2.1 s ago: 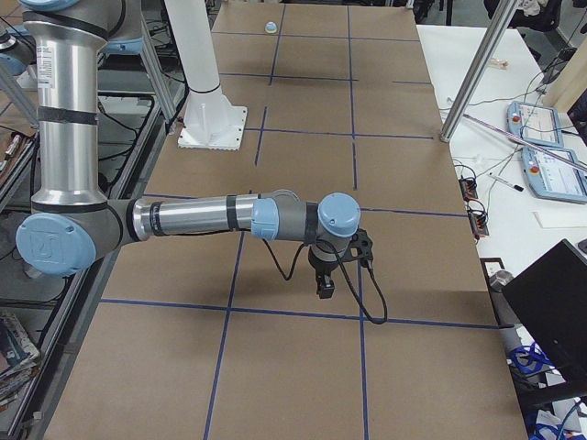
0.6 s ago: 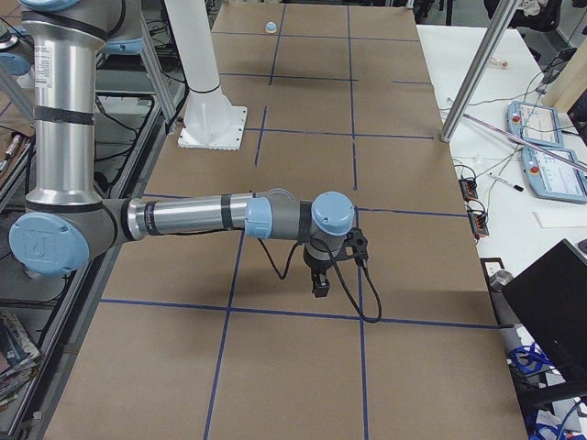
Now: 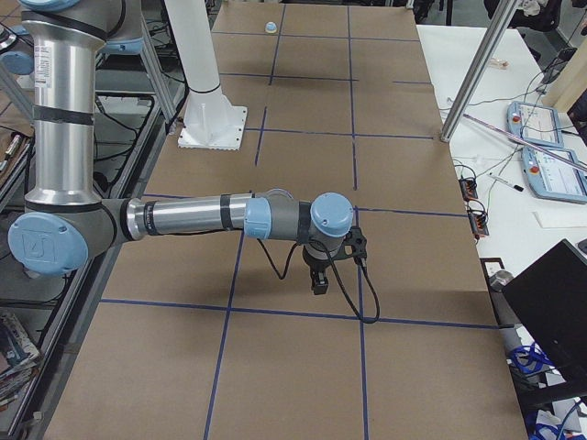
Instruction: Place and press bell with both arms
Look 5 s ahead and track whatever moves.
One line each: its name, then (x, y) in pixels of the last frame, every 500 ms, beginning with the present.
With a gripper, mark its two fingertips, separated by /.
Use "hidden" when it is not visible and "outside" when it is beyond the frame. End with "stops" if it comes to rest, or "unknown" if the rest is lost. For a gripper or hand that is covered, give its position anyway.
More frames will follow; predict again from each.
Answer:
robot's left gripper: outside outside outside (310, 6)/(306, 13) (289, 14)/(285, 21) (279, 17)/(275, 25) (274, 23)/(269, 30) (272, 24)/(267, 32) stops
robot's right gripper: (310, 257)/(315, 288) (310, 257)/(316, 288) (310, 257)/(315, 288) (311, 250)/(317, 281) stops

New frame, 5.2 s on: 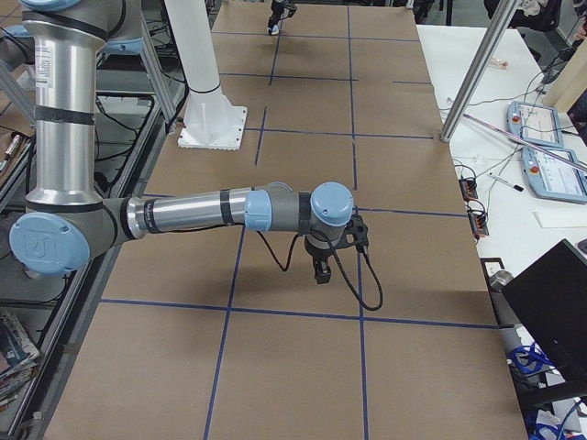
small blue and white bell: (273, 29) (290, 39) (306, 56) (318, 90) (331, 119) (332, 127) (332, 130) (331, 132) stops
robot's left gripper: (273, 29)/(269, 34) (290, 40)/(286, 43) (311, 58)/(309, 61) (316, 92)/(315, 98) (330, 121)/(329, 131) (332, 125)/(330, 134) (329, 127)/(328, 136) (330, 123)/(329, 136) (344, 96)/(344, 107) (343, 60)/(343, 68) (342, 46)/(342, 53)
robot's right gripper: (312, 246)/(319, 277) (312, 246)/(319, 277) (312, 246)/(319, 277) (312, 245)/(319, 275) (312, 245)/(319, 276) (313, 246)/(320, 276) (314, 245)/(320, 276) (314, 245)/(321, 276) (331, 224)/(337, 253) (348, 164)/(351, 186) (332, 123)/(329, 138)

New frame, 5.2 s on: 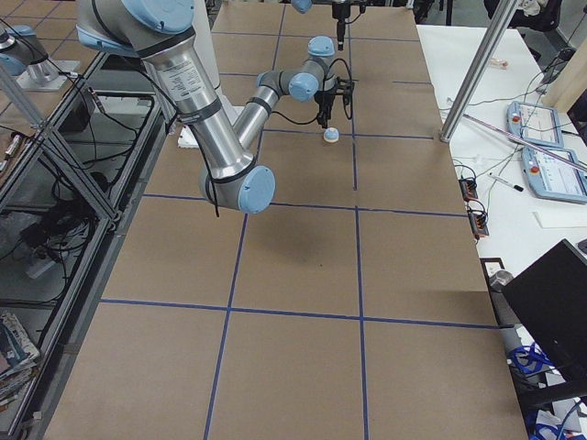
robot's left gripper: (341, 45)/(340, 52) (339, 45)/(338, 52) (339, 45)/(338, 51) (338, 44)/(338, 51) (338, 44)/(337, 50) (337, 43)/(336, 49) (336, 42)/(335, 49) (334, 42)/(332, 49) (334, 32)/(329, 40) (334, 4)/(327, 13) outside
robot's right gripper: (329, 119)/(325, 131) (332, 123)/(332, 123) (338, 125)/(338, 125) (336, 130)/(336, 130) (332, 130)/(332, 130) (330, 132)/(330, 132) (329, 127)/(329, 127) (349, 152)/(349, 152) (360, 208)/(359, 213) (349, 242)/(351, 268) (343, 262)/(349, 293)

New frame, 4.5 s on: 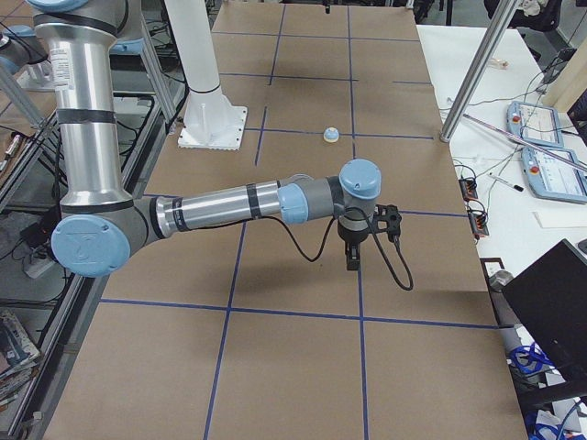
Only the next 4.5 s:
robot's left gripper: (334, 7)/(327, 16) outside outside outside stops
robot's right gripper: (350, 240)/(351, 263) (343, 261)/(349, 292) (339, 267)/(345, 298) (337, 269)/(342, 300) (336, 268)/(342, 299) (336, 266)/(341, 297) (334, 265)/(339, 296) (330, 262)/(335, 293) stops

